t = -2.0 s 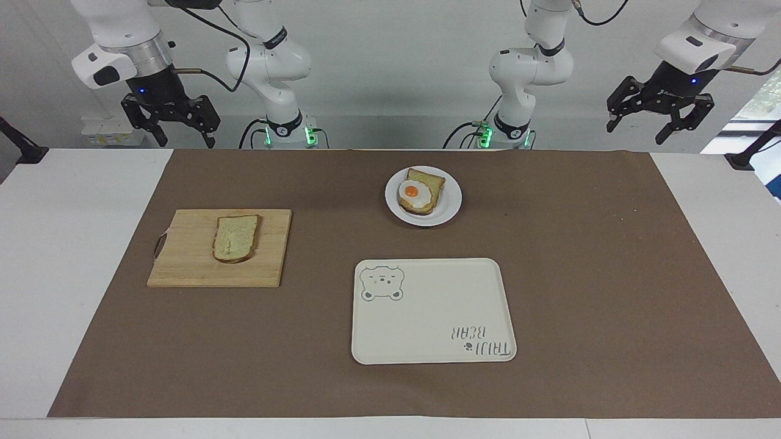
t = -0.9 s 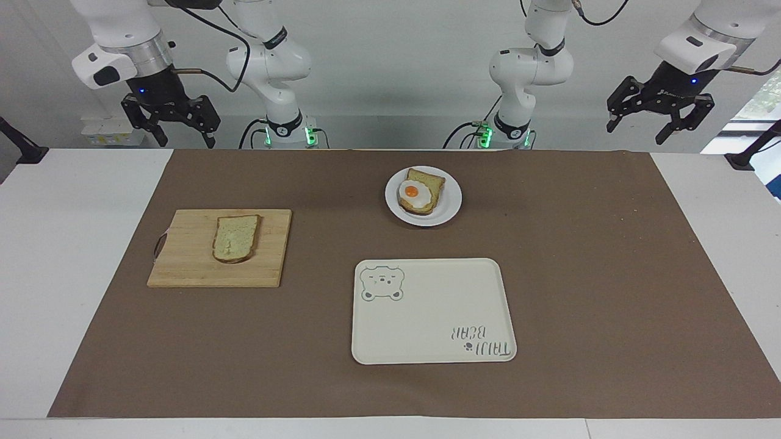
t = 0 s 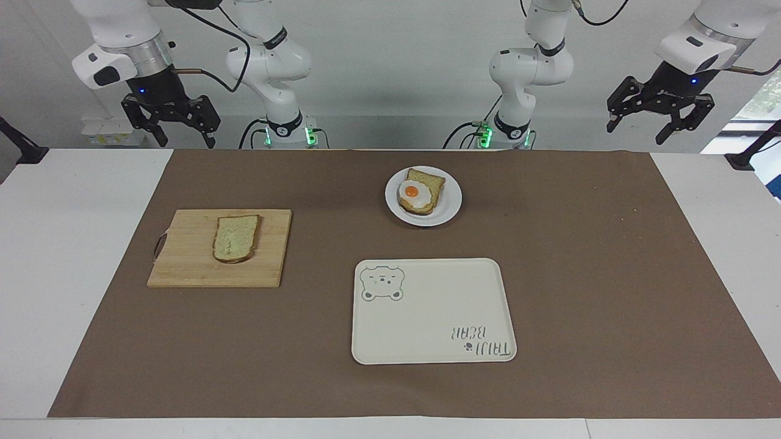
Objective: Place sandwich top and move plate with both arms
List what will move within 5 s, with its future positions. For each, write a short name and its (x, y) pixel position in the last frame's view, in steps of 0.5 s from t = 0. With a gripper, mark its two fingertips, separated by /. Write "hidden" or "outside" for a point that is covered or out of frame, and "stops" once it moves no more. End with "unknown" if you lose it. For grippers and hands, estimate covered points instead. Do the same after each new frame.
left gripper: (164, 146)/(211, 148) (164, 146)/(211, 148) (164, 146)/(211, 148) (164, 146)/(212, 148) (167, 146)/(215, 148) (173, 151)/(221, 152) (185, 183)/(230, 183) (190, 217)/(233, 212) (194, 240)/(234, 234) (196, 253)/(232, 245) (200, 255)/(233, 248)

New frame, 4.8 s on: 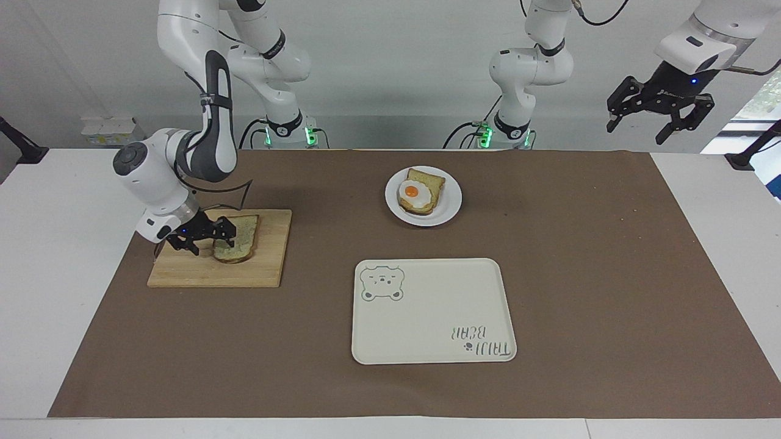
plain bread slice: (237, 238) (237, 238) (237, 239) (236, 239) (233, 239) (227, 223) (244, 205) (274, 195) (329, 193) (390, 189) (424, 187)
left gripper: (196, 255)/(233, 246) (208, 256)/(232, 251) (216, 255)/(227, 251) (217, 253)/(224, 249) (214, 250)/(220, 247) (207, 231)/(213, 228) (223, 216)/(229, 211) (255, 207)/(261, 202) (312, 204)/(318, 199) (372, 199)/(378, 195) (409, 197)/(415, 192)

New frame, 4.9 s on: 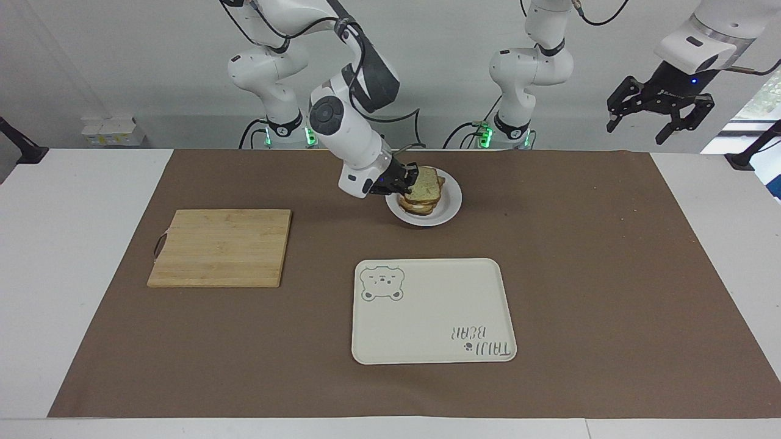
plain bread slice: (422, 185) (433, 194) (429, 198) stops
left gripper: (406, 195)/(412, 190) (418, 203)/(425, 198) (415, 207)/(425, 202) (410, 212)/(426, 206) (396, 217)/(428, 205) (360, 222)/(399, 211) (323, 208)/(363, 200) (258, 202)/(299, 198) (208, 191)/(252, 190) (183, 171)/(230, 171) (167, 155)/(216, 157)
right gripper: (609, 132)/(658, 144) (609, 132)/(658, 144) (609, 132)/(658, 144) (609, 132)/(658, 144) (609, 132)/(658, 144) (608, 131)/(657, 143) (604, 125)/(651, 138) (584, 124)/(628, 141) (546, 137)/(583, 157) (503, 156)/(531, 177) (478, 168)/(500, 191)

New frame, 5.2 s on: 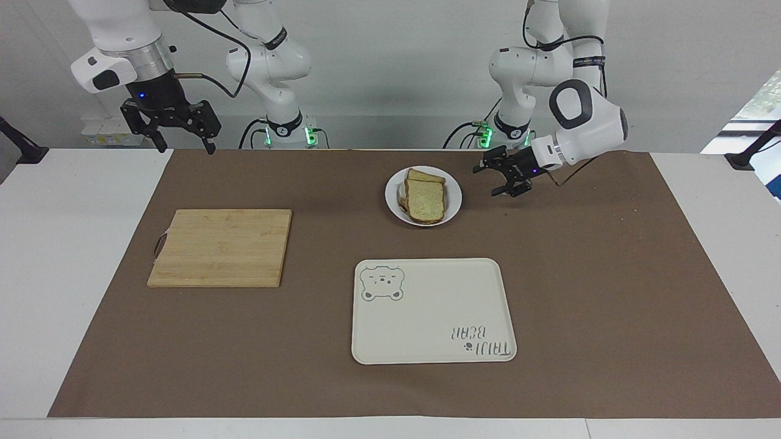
plain bread slice: (426, 202) (426, 202) (426, 202) (425, 202) (421, 196) (426, 207) (434, 234) (437, 279) (433, 300) stops
white round plate: (423, 196) (423, 196) (423, 196) (423, 196) (420, 194) (424, 204) (432, 230) (433, 274) (431, 294) stops
bread slice with egg topping: (422, 193) (422, 193) (422, 193) (422, 192) (419, 190) (422, 200) (428, 225) (430, 268) (428, 289) stops
fried egg: (415, 194) (415, 194) (415, 194) (415, 194) (412, 190) (415, 200) (421, 226) (422, 269) (420, 290) stops
right gripper: (472, 172)/(492, 195) (456, 186)/(470, 205) (453, 195)/(464, 211) (448, 195)/(458, 206) (446, 198)/(454, 201) (451, 207)/(459, 211) (462, 232)/(470, 236) (466, 272)/(475, 276) (464, 291)/(471, 295) (463, 293)/(471, 297) (461, 291)/(478, 299)

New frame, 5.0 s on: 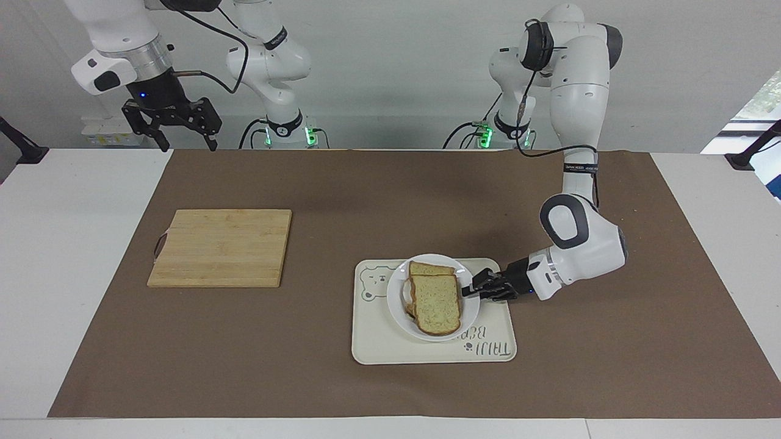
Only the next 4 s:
right gripper: (461, 290)/(478, 299) (478, 287)/(506, 304) (545, 266)/(586, 283) (592, 206)/(640, 222) (620, 154)/(672, 166) (621, 141)/(671, 153) (617, 138)/(668, 150) (622, 133)/(672, 141) (621, 132)/(671, 140)

